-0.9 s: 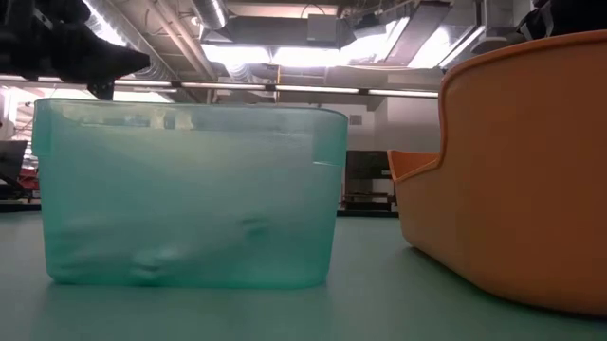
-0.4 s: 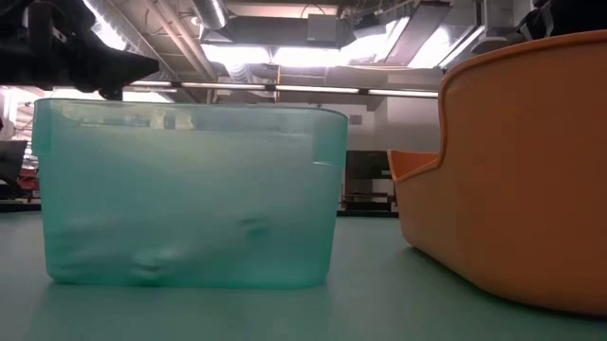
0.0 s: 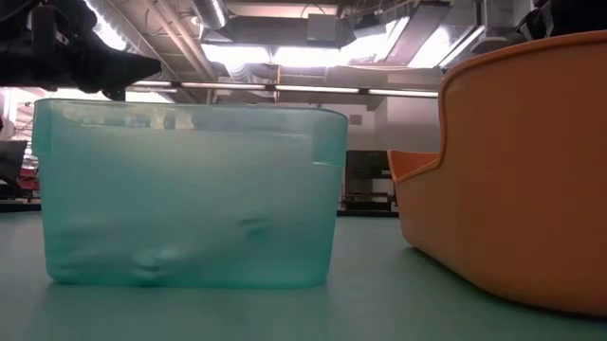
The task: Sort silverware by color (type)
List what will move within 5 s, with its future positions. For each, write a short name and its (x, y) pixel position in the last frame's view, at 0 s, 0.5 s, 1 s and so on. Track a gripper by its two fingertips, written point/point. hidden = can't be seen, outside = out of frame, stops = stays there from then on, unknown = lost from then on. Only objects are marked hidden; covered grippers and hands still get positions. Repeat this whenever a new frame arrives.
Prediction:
robot's left gripper: (162, 66)/(162, 66) (157, 42)/(157, 42) (154, 66)/(154, 66) (154, 81)/(154, 81) stops
robot's right gripper: (534, 83)/(525, 86) (534, 82)/(525, 85) (532, 81)/(523, 85) (511, 62)/(504, 71) (500, 48)/(494, 61) (461, 5)/(458, 14) outside outside outside outside (532, 22)/(532, 22)

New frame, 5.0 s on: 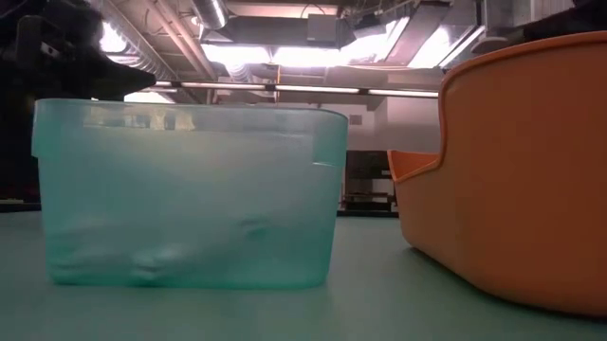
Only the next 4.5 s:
robot's right gripper: (532, 22)/(532, 22) (527, 41)/(527, 41) (499, 85)/(499, 85) (484, 102)/(484, 102) (486, 99)/(486, 99) (491, 78)/(491, 78) (494, 77)/(494, 77) (485, 87)/(485, 87) stops

